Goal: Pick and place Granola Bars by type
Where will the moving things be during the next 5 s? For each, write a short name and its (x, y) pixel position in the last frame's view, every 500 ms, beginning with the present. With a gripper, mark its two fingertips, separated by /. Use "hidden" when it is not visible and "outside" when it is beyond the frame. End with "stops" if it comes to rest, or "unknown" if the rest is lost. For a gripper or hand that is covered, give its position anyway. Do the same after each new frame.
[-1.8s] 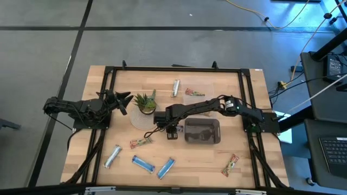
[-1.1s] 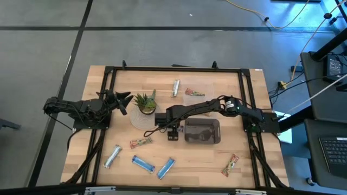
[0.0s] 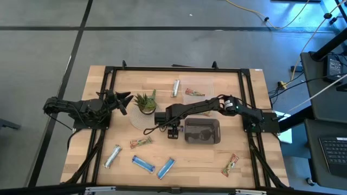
purple granola bar: (173, 128) hidden hidden hidden hidden hidden hidden hidden hidden (204, 134) (204, 134)
robot's right gripper: (173, 129)/(174, 119) (173, 125)/(174, 115) (171, 124)/(173, 115) (171, 123)/(172, 120) (170, 123)/(170, 120) (182, 125)/(181, 122) (200, 136)/(200, 133) (205, 132)/(205, 129) (205, 135)/(206, 131) (212, 134)/(217, 128) (222, 150)/(229, 147)

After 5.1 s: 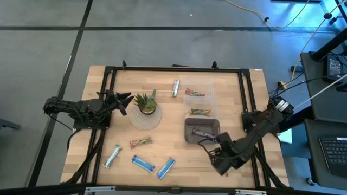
red and green granola bar: (230, 165) hidden hidden hidden hidden hidden hidden (205, 112) (196, 90) stops
robot's right gripper: (220, 152)/(228, 150) (225, 159)/(236, 159) (227, 163)/(238, 163) (224, 166)/(234, 166) (223, 164)/(231, 161) (226, 163)/(229, 161) (213, 166)/(214, 163) (205, 113)/(207, 109) (193, 86)/(194, 83) (194, 86)/(195, 84) (197, 90)/(198, 87)

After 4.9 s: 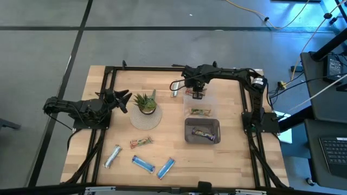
robot's right gripper: (197, 89)/(197, 86) (199, 91)/(199, 86) (188, 77)/(188, 69) (176, 81)/(178, 73) (171, 80)/(174, 72) (172, 89)/(175, 82) (173, 90)/(175, 83) (173, 91)/(174, 84) (174, 91)/(175, 83) (175, 95)/(174, 88) (172, 109)/(171, 101)

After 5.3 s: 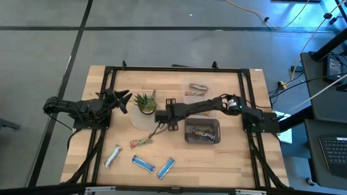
robot's left gripper: (129, 91)/(132, 93) (130, 91)/(132, 94) (130, 92)/(132, 94) (133, 96)/(135, 99) (134, 97)/(135, 101) (134, 98)/(136, 101) (134, 97)/(136, 101) (134, 98)/(136, 102) stops
robot's right gripper: (171, 119)/(170, 111) (172, 145)/(171, 137) (172, 151)/(173, 142) (160, 148)/(165, 140) (162, 148)/(170, 145) (165, 149)/(174, 147) (167, 150)/(175, 149) (167, 150)/(175, 149) (171, 151)/(175, 149) (169, 155)/(172, 154) (174, 137)/(177, 134)

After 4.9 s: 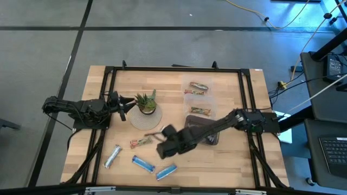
robot's left gripper: (135, 100)/(136, 103) (136, 101)/(137, 104) (136, 102)/(137, 106) (138, 100)/(138, 104) (146, 100)/(147, 105) (150, 115)/(151, 120) (150, 119)/(151, 124) (150, 118)/(151, 127) (146, 132)/(148, 140) (143, 137)/(145, 145) (144, 139)/(145, 143)
robot's right gripper: (168, 144)/(171, 142) (183, 115)/(185, 112) (205, 107)/(206, 104) (205, 109)/(205, 106) (205, 109)/(206, 106) (204, 111)/(204, 104) (200, 111)/(201, 102) stops

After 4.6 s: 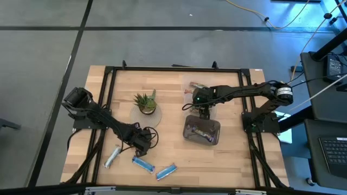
robot's left gripper: (143, 138)/(145, 145) (144, 140)/(145, 142) (153, 141)/(154, 142) (171, 116)/(171, 118) (191, 78)/(191, 79) (193, 82)/(193, 84) (192, 82)/(192, 83) (192, 82)/(192, 83) (192, 83)/(193, 85) (192, 81)/(193, 86) (166, 94)/(166, 99)
robot's right gripper: (199, 111)/(200, 102) (199, 108)/(201, 99) (201, 102)/(203, 93) (203, 103)/(205, 94) (204, 99)/(208, 90) stops

